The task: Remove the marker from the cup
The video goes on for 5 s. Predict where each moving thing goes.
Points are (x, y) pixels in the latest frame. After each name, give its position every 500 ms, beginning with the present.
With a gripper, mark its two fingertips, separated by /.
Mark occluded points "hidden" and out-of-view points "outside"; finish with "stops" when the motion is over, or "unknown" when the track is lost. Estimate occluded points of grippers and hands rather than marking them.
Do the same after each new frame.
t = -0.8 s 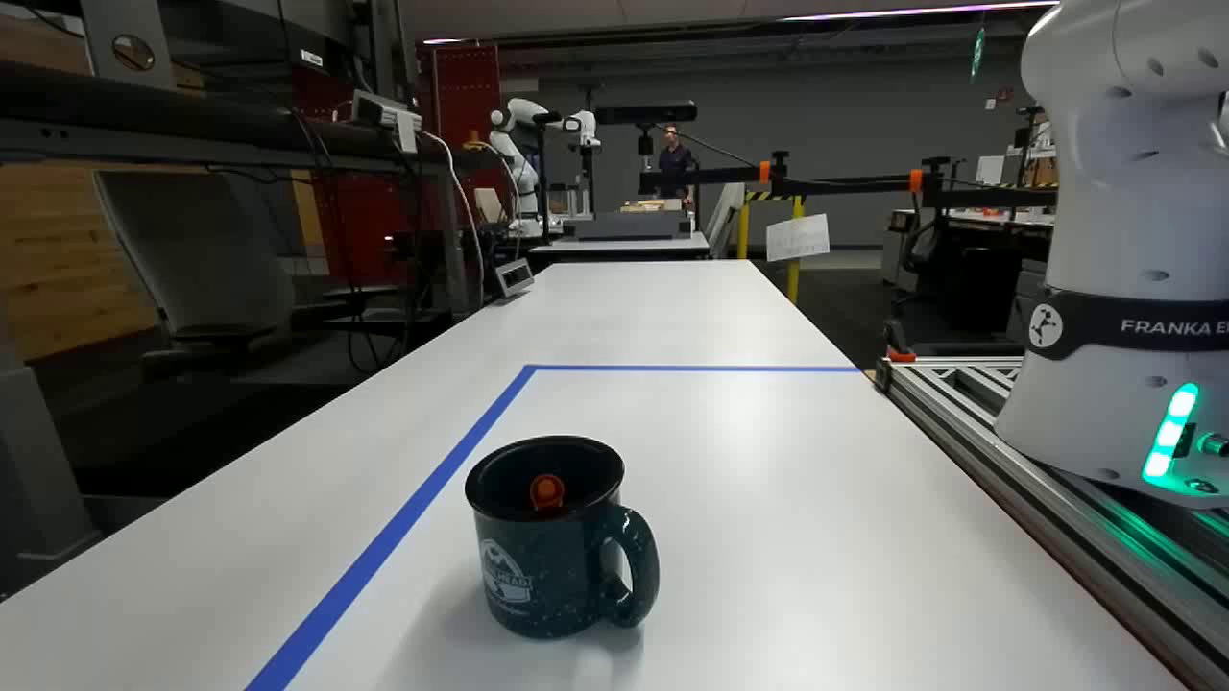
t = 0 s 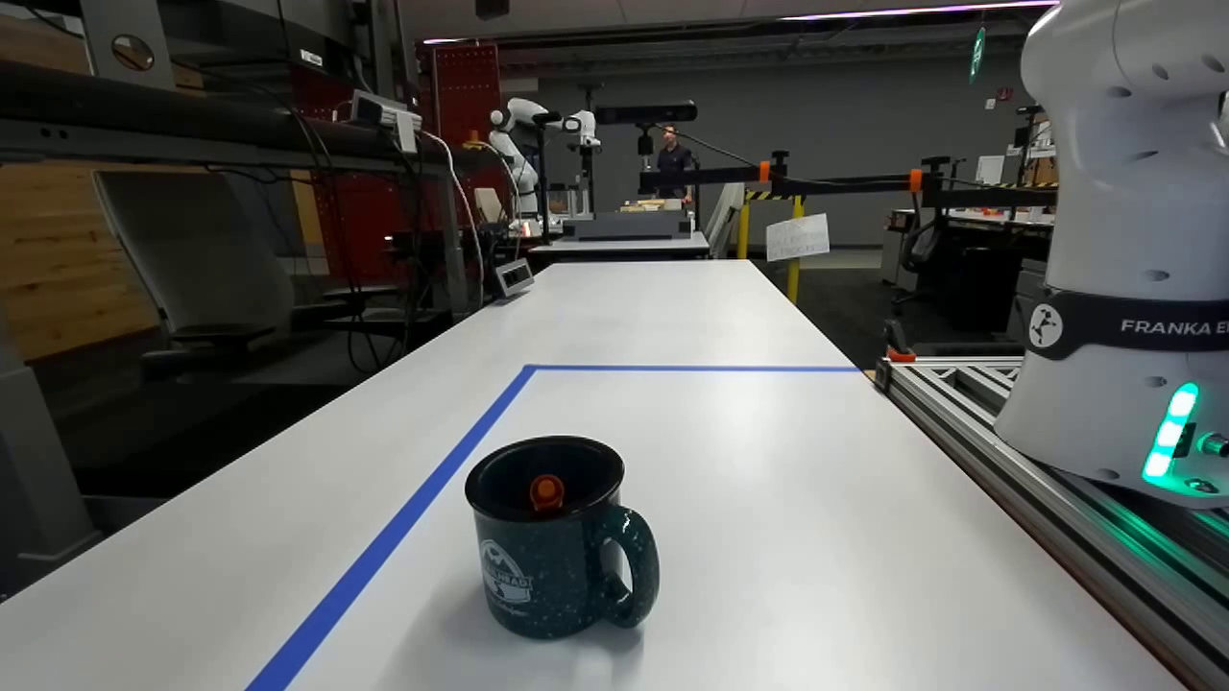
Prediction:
white marker with orange cap: (541, 526) (541, 526) (541, 526) (541, 526) (541, 526) (541, 526) (541, 526) (541, 526) (541, 526) (541, 525) (529, 487)
gripper: (492, 18)/outside (499, 95)/(365, 2) (540, 196)/(400, 139) (543, 289)/(401, 259) (555, 339)/(415, 330) (561, 387)/(426, 388) (578, 437)/(457, 446) (574, 464)/(504, 470) (575, 472)/(508, 478) (582, 493)/(525, 500) (555, 495)/(524, 497)

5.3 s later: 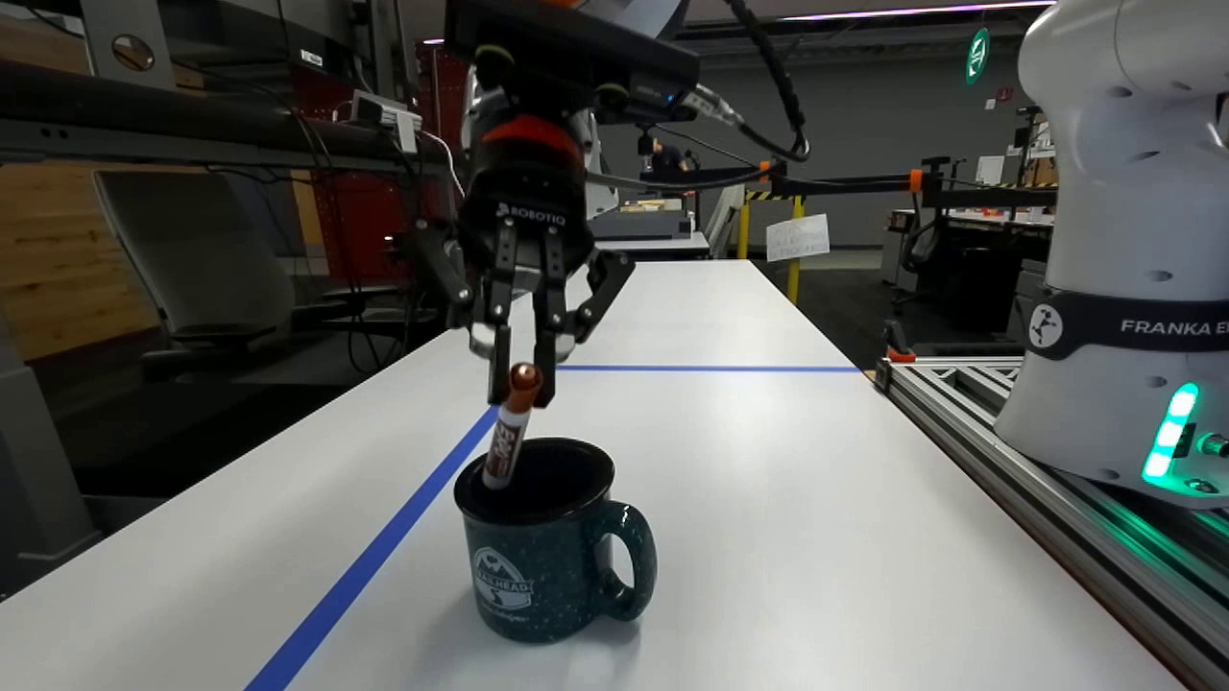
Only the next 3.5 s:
white marker with orange cap: (511, 426) (557, 353) (601, 357) (624, 370) hidden hidden hidden hidden
gripper: (547, 407)/(512, 405) (578, 331)/(551, 327) (634, 348)/(614, 347) (628, 400)/(609, 398) (595, 444)/(576, 443) (608, 474)/(566, 476) (615, 381)/(555, 400) (564, 279)/(524, 303)

